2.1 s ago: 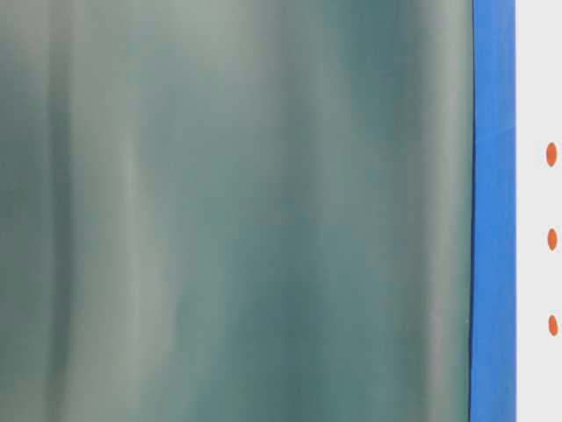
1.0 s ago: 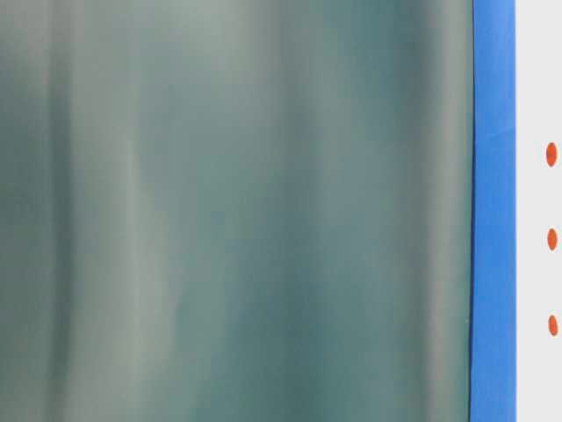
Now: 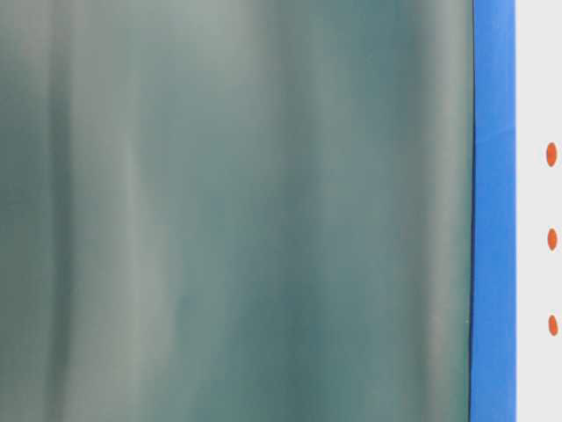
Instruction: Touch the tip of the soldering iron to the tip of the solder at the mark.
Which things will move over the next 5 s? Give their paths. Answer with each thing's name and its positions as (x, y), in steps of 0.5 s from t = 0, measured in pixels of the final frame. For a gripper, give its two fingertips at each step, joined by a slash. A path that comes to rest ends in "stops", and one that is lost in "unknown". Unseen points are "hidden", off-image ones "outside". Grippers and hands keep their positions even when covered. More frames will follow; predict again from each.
red-handled soldering iron: hidden hidden hidden hidden hidden hidden (479, 79) (461, 84) (460, 85) (459, 88) (458, 90)
yellow solder wire: hidden hidden hidden hidden hidden hidden (513, 364) (477, 344) (485, 350) (519, 377) (538, 377)
left gripper: outside outside outside outside outside outside (509, 367)/(514, 378) (475, 345)/(480, 356) (482, 354)/(486, 365) (504, 400)/(510, 413) (521, 406)/(527, 418)
right gripper: outside outside outside outside outside outside (474, 19)/(479, 6) (458, 33)/(462, 19) (457, 33)/(462, 20) (456, 36)/(460, 23) (456, 38)/(461, 25)

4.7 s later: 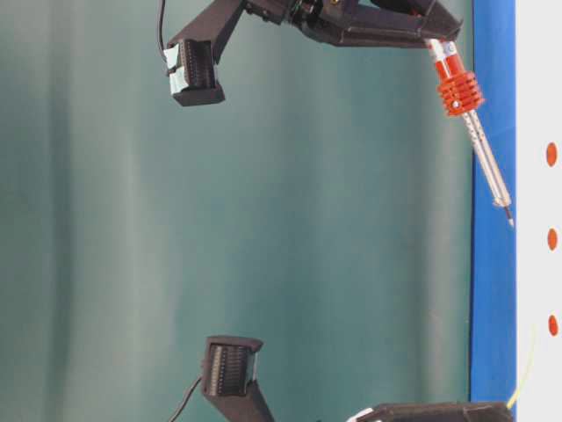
red-handled soldering iron: (458, 89) (458, 91) (471, 137) (484, 179) (494, 185) stops
yellow solder wire: (524, 378) (547, 376) (548, 376) (549, 376) (549, 376) (549, 376) (549, 376) (549, 376) (549, 376) (549, 377) (541, 384)
left gripper: (508, 405)/(513, 418) (529, 406)/(535, 418) (530, 407)/(537, 419) (531, 408)/(537, 420) (531, 408)/(537, 420) (531, 408)/(537, 420) (531, 408)/(537, 420) (531, 408)/(537, 420) (531, 408)/(537, 420) (530, 410)/(536, 420) (529, 414)/(534, 420)
right gripper: (456, 37)/(460, 24) (457, 39)/(461, 25) (468, 91)/(473, 78) (482, 137)/(487, 124) (494, 143)/(499, 130) stops

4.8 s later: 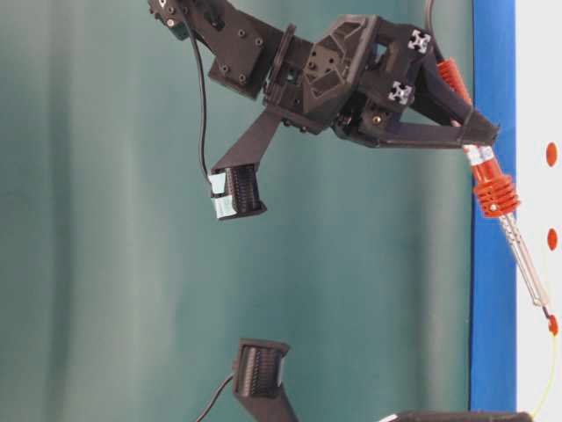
red-handled soldering iron: (492, 184) (491, 180) (485, 161) (461, 86) (457, 77) (461, 77) (475, 76) (490, 79) (498, 90) (501, 94) (501, 94)
yellow solder wire: (550, 380) (523, 392) (502, 403) (501, 400) (497, 381) (494, 340) (506, 341) (518, 348) stops
left gripper: (529, 414)/(534, 420) outside outside outside outside (513, 303)/(518, 315) (527, 311)/(533, 322) (540, 318)/(546, 329) stops
right gripper: (493, 142)/(498, 129) (490, 139)/(495, 125) (483, 117)/(488, 104) (458, 33)/(463, 20) (456, 20)/(460, 7) (460, 20)/(465, 7) (473, 22)/(478, 8) (488, 26)/(493, 13) (501, 41)/(506, 27) (506, 47)/(511, 33) (506, 47)/(511, 33)

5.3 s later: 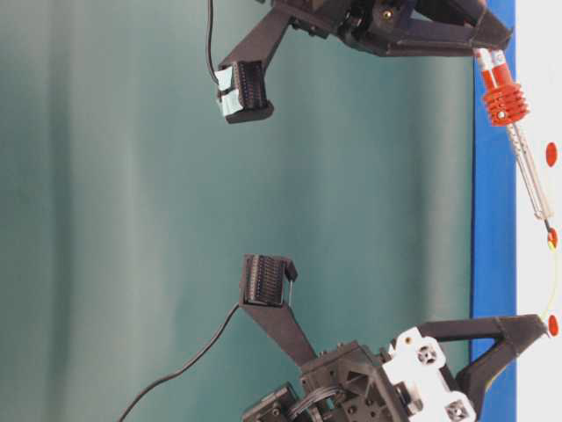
red-handled soldering iron: (501, 94) (501, 94) (501, 94) (501, 94) (501, 94) (494, 76) (482, 43) (479, 35) (483, 33) (500, 33) (512, 36)
yellow solder wire: (515, 348) (516, 349) (516, 349) (508, 352) (500, 355) (495, 355) (494, 354) (471, 315) (479, 291) (490, 287) (493, 288)
left gripper: (539, 317)/(546, 329) (540, 318)/(547, 329) (537, 320)/(544, 332) (519, 335)/(526, 347) (501, 350)/(508, 362) (493, 356)/(499, 367) (491, 354)/(497, 365) (487, 284)/(493, 295) (517, 231)/(524, 241) (535, 222)/(542, 233) (539, 224)/(546, 235)

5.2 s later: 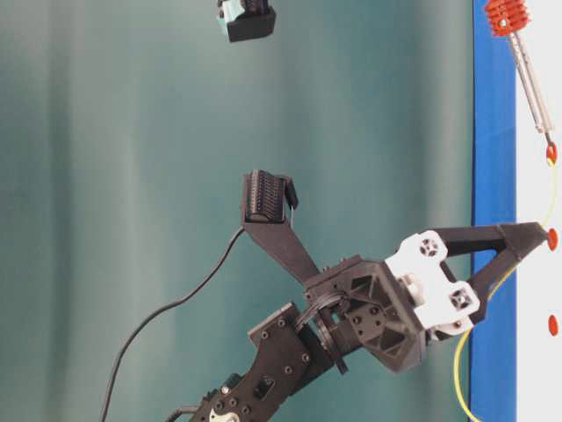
red-handled soldering iron: (515, 39) (517, 42) (516, 41) (515, 41) (515, 41) (513, 42) (497, 45) (481, 48) (437, 45) (438, 63) hidden
yellow solder wire: (493, 288) (494, 290) (495, 290) (495, 291) (495, 291) (492, 295) (474, 319) (455, 344) (448, 351) (496, 373) hidden
left gripper: (539, 225)/(547, 236) (542, 228)/(549, 238) (542, 228)/(550, 239) (544, 229)/(551, 239) (544, 229)/(551, 239) (536, 239)/(543, 249) (494, 293)/(502, 304) (453, 348)/(462, 359) (438, 377)/(447, 389) outside outside

